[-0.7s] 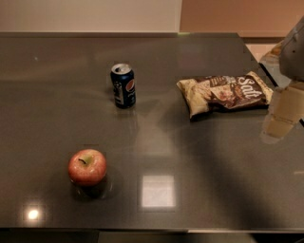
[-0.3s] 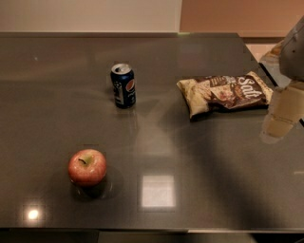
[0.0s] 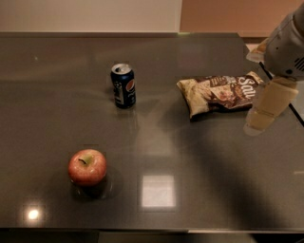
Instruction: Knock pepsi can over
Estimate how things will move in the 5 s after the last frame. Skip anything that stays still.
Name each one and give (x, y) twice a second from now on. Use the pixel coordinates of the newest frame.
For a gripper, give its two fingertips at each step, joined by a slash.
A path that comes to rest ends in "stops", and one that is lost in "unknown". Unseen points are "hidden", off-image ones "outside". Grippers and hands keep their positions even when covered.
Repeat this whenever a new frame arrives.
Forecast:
robot gripper: (252, 131)/(249, 57) (215, 117)/(220, 52) (186, 107)/(197, 51) (159, 100)/(177, 51) (138, 96)/(159, 53) (150, 94)/(174, 57) (223, 88)/(252, 64) (248, 79)/(282, 57) (244, 83)/(283, 60) (240, 88)/(284, 60) (234, 93)/(278, 53)

